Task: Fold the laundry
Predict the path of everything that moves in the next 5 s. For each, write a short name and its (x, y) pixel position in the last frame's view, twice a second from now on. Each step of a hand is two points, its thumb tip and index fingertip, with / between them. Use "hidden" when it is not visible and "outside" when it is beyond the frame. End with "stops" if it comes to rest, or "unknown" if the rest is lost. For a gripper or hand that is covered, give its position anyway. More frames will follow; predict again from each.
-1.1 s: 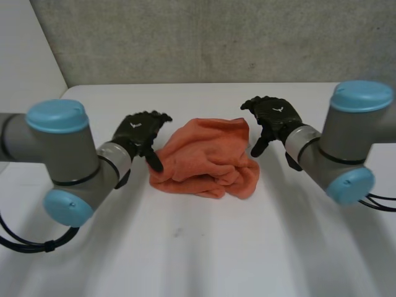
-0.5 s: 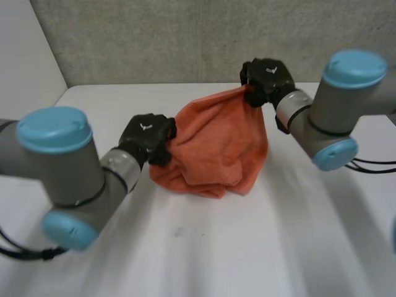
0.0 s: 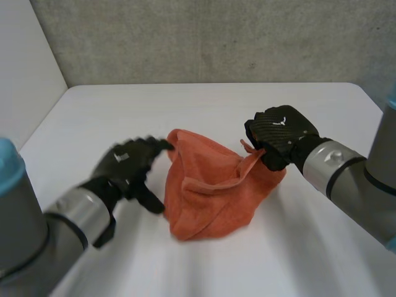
orange towel: (217, 187) (213, 167) (210, 101) (203, 173) (205, 177) (207, 182) (207, 183) (207, 181) (203, 179) (199, 177) (199, 177)
left five-fingered robot hand: (161, 210)/(172, 147) (168, 180)/(188, 140) (143, 72)/(142, 54) (160, 230)/(171, 205) (171, 220)/(197, 194) (183, 209)/(224, 183) (184, 209)/(225, 186) (183, 198)/(212, 179) (157, 199)/(180, 172) (114, 215)/(139, 169) (108, 220)/(133, 174)
right five-fingered robot hand: (265, 160)/(254, 145) (268, 145)/(259, 131) (283, 59)/(277, 44) (274, 188)/(265, 174) (274, 193)/(265, 178) (274, 198)/(265, 183) (273, 200)/(265, 185) (274, 199)/(266, 184) (280, 194)/(271, 179) (289, 187)/(280, 171) (292, 184)/(285, 169)

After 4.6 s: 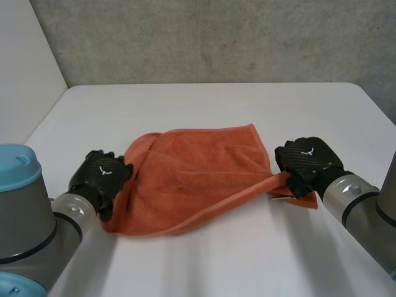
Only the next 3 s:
left five-fingered robot hand: (106, 218)/(131, 169) (109, 221)/(133, 175) (111, 224)/(135, 182) (111, 206)/(126, 177) (101, 202)/(116, 170) (108, 225)/(125, 188) (123, 219)/(134, 196)
right five-fingered robot hand: (291, 185)/(282, 170) (293, 184)/(286, 169) (294, 182)/(289, 169) (300, 175)/(295, 162) (305, 174)/(300, 160) (301, 186)/(295, 173) (301, 186)/(296, 173)

